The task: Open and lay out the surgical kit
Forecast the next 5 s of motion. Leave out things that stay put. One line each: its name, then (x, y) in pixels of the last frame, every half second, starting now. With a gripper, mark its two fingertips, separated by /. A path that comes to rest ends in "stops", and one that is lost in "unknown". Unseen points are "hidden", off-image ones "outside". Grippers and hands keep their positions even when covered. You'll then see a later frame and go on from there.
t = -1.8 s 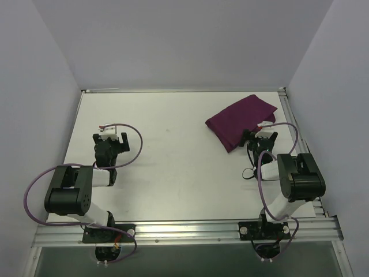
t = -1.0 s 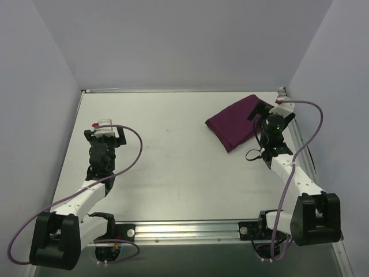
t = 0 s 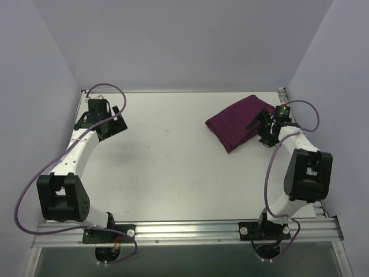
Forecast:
purple cloth wrap: (240, 121) (240, 121) (240, 121) (240, 121) (240, 121) (240, 121) (234, 126) (225, 134) (220, 138) stops
left gripper: (115, 107)/(126, 128) (167, 98)/(176, 120) (190, 115)/(201, 121) (201, 127)/(213, 120) (206, 124)/(216, 118) (208, 124)/(213, 120) (202, 129)/(205, 127) (192, 138)/(195, 135) (182, 143)/(190, 140) (170, 141)/(185, 137) (161, 131)/(172, 128)
right gripper: (246, 128)/(260, 141) (243, 129)/(255, 140) (242, 131)/(252, 140) (242, 132)/(251, 140) (242, 132)/(251, 140) (243, 132)/(250, 139) (237, 137)/(243, 143) (229, 145)/(236, 151) (226, 148)/(235, 154) (226, 146)/(236, 153) (228, 146)/(234, 151)

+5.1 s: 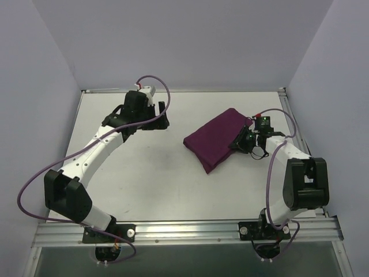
purple cloth wrap: (219, 138) (218, 138) (217, 137) (211, 132) (208, 129) (208, 128) (208, 128) (208, 128) (207, 129) (209, 133) (210, 136)
left gripper: (159, 129)/(169, 125) (140, 129)/(151, 126) (142, 133)/(153, 129) (141, 138)/(152, 134) (140, 142)/(152, 139) (140, 144)/(152, 142) (140, 144)/(152, 141) (140, 145)/(152, 142) (141, 146)/(153, 143) (142, 150)/(155, 148) (143, 151)/(156, 149)
right gripper: (229, 146)/(234, 150) (228, 141)/(231, 143) (205, 115)/(208, 117) (196, 103)/(205, 108) (187, 110)/(200, 115) (176, 129)/(189, 128) (173, 140)/(185, 139) (178, 142)/(186, 142) (191, 146)/(197, 147) (225, 165)/(229, 175) (221, 157)/(233, 168)

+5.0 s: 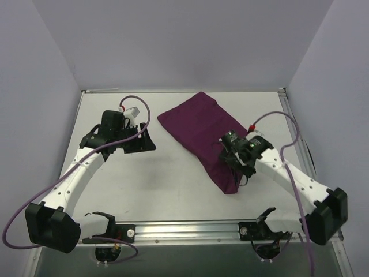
purple cloth wrap: (210, 136) (210, 136) (210, 136) (211, 137) (215, 141) (224, 147) stops
left gripper: (143, 151)/(156, 149) (144, 144)/(157, 141) (144, 143)/(158, 141) (146, 140)/(159, 137) (148, 135)/(161, 133) (148, 134)/(161, 132) (149, 132)/(161, 130) (169, 126)/(182, 127) (203, 131)/(214, 132) (218, 134)/(229, 134) (223, 136)/(233, 138)
right gripper: (220, 157)/(234, 168) (225, 125)/(238, 130) (220, 129)/(233, 132) (230, 135)/(237, 137) (261, 144)/(265, 147) (276, 157)/(282, 165) (239, 131)/(253, 136) (231, 136)/(244, 141) (260, 148)/(266, 151) (268, 159)/(274, 164) (267, 161)/(273, 166)

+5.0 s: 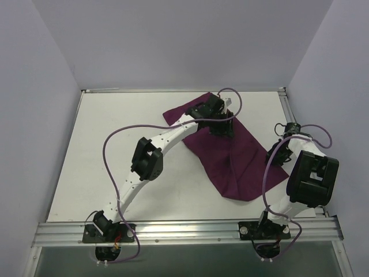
purple cloth wrap: (225, 148) (225, 148) (225, 148) (221, 144) (212, 150) (210, 152) stops
left gripper: (223, 136)/(233, 137) (228, 141)/(233, 142) (228, 135)/(231, 136) (187, 147)/(190, 145) (161, 190)/(165, 186) (161, 151)/(172, 146) (179, 118)/(190, 117) (185, 116)/(195, 115) (187, 118)/(196, 116) (190, 117)/(196, 115) (184, 115)/(187, 114)
right gripper: (267, 161)/(273, 166) (267, 161)/(273, 166) (267, 162)/(273, 166) (268, 161)/(273, 166) (268, 161)/(272, 166) (266, 160)/(271, 165) (264, 158)/(269, 164) (261, 159)/(267, 164) (258, 160)/(265, 163) (257, 159)/(262, 162) (257, 158)/(261, 161)

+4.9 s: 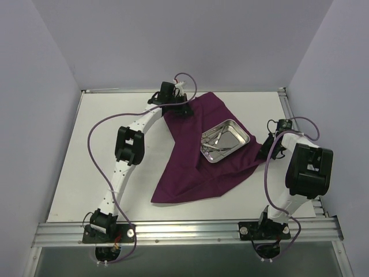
purple cloth wrap: (210, 152) (204, 151) (198, 149) (196, 149) stops
left gripper: (190, 115)/(194, 114) (159, 115)/(162, 114) (128, 128)/(132, 125) (114, 137)/(121, 131) (134, 127)/(139, 123) (160, 119)/(164, 118) (166, 124)/(169, 123) (166, 127)/(169, 127) (165, 129)/(167, 129) (162, 129)/(165, 128) (158, 128)/(161, 127)
right gripper: (257, 158)/(261, 161) (257, 158)/(261, 161) (257, 158)/(262, 161) (259, 160)/(265, 163) (259, 155)/(265, 158) (258, 153)/(265, 158) (257, 150)/(266, 158) (257, 148)/(266, 155) (262, 153)/(268, 159) (262, 151)/(270, 158) (254, 147)/(265, 155)

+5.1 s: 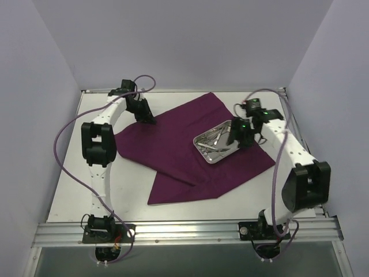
left gripper: (153, 124)/(156, 123) (120, 130)/(125, 125) (116, 130)/(120, 126) (112, 134)/(120, 128) (114, 138)/(121, 132) (115, 139)/(118, 136) stops
right gripper: (227, 144)/(240, 147) (157, 135)/(165, 158) (141, 160)/(153, 181) (139, 170)/(153, 190) (141, 172)/(156, 192) (140, 176)/(156, 196) (136, 185)/(152, 205) (136, 192)/(153, 208) (149, 200)/(158, 207) (159, 206)/(163, 209) (164, 214)/(168, 217)

